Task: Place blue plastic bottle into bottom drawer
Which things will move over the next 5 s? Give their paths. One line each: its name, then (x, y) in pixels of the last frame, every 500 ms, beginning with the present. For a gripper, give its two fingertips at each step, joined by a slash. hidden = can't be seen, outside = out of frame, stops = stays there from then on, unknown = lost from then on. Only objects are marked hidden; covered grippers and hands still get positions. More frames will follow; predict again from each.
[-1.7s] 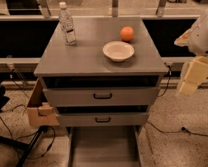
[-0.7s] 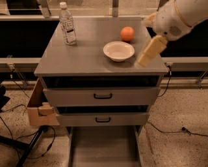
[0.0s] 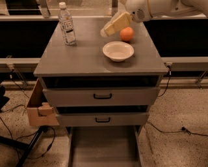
clear plastic bottle with white cap: (68, 25) (68, 25) (68, 25) (68, 25) (68, 25) (68, 25) (68, 25) (68, 24) (76, 18) (96, 12) (128, 11)
robot gripper with yellow fingers: (102, 34)/(119, 0) (95, 33)/(113, 2) (88, 31)/(107, 3) (76, 31)/(95, 7) (65, 30)/(83, 11) (57, 29)/(72, 14) (56, 24)/(66, 14) (55, 19)/(62, 11) (64, 13)/(72, 4) (83, 6)/(91, 0) (113, 2)/(123, 0)

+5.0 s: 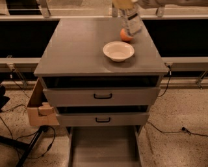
clear plastic bottle with white cap: (128, 11) (142, 34) (155, 57) (161, 79) (151, 94) (147, 110) (144, 115) (138, 117) (125, 123) (114, 129) (111, 132)
robot gripper with yellow fingers: (113, 2)/(123, 0) (126, 27)/(137, 19) (140, 53)/(152, 38) (147, 76)/(159, 59) (142, 91)/(149, 77) (140, 108)/(145, 94) (138, 113)/(143, 100) (132, 116)/(136, 103) (119, 123)/(123, 111) (109, 129)/(112, 117) (105, 132)/(109, 121)

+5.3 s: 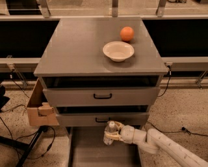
clear plastic bottle with white cap: (110, 133) (103, 138) (95, 142) (90, 147) (88, 150) (87, 153) (87, 153) (87, 154) stops
robot gripper with yellow fingers: (105, 134)/(108, 122) (97, 139)/(100, 127) (90, 144)/(92, 133) (85, 148)/(86, 137) (83, 153)/(84, 141) (82, 155)/(83, 144) (82, 156)/(83, 144) (83, 159)/(84, 143) (85, 166)/(88, 137) (86, 166)/(89, 136) (92, 166)/(96, 136)

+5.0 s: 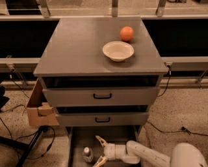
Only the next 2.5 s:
robot gripper with yellow fingers: (92, 166)/(96, 136) (108, 166)/(109, 139) (115, 166)/(118, 138) (119, 166)/(121, 140) (123, 166)/(124, 142) (125, 166)/(127, 143)

